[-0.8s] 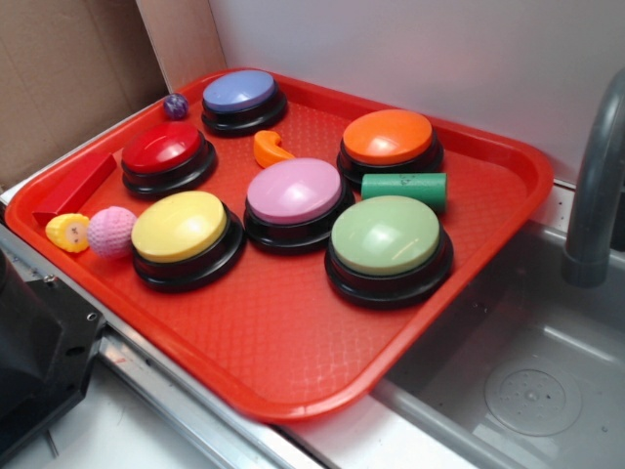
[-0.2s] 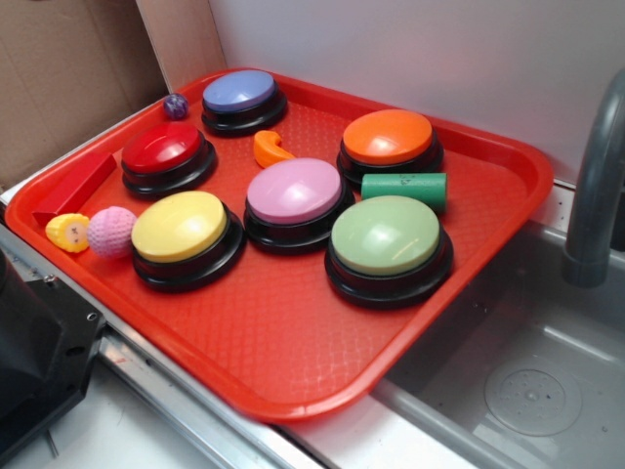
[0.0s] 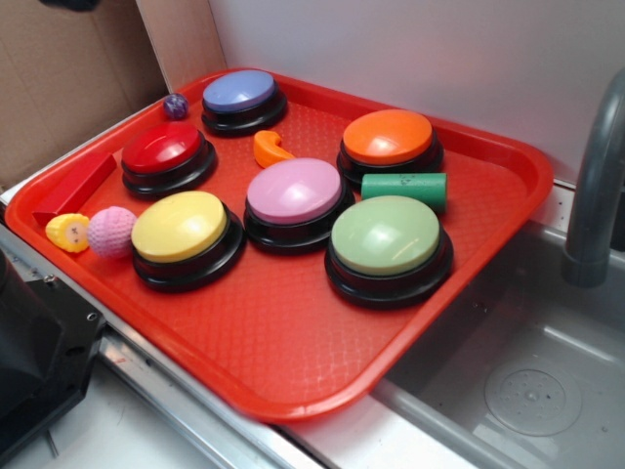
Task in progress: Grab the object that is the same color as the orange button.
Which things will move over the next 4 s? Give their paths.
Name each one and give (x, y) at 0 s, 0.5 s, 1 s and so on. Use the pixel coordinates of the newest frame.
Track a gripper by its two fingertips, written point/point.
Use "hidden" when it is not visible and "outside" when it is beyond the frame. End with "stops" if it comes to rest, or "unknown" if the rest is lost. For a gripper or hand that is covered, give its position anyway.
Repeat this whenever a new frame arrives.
curved orange plastic toy: (272, 150) (272, 150) (272, 150) (272, 150) (272, 150) (272, 151) (270, 153) (259, 118) (224, 54)
robot's right gripper: outside/(80, 9) (134, 40)/(193, 46) (201, 97)/(267, 96) (230, 120)/(295, 113) (244, 139)/(306, 131) (248, 154)/(306, 148) (258, 154)/(293, 150) (246, 127)/(279, 129) (234, 47)/(264, 51)

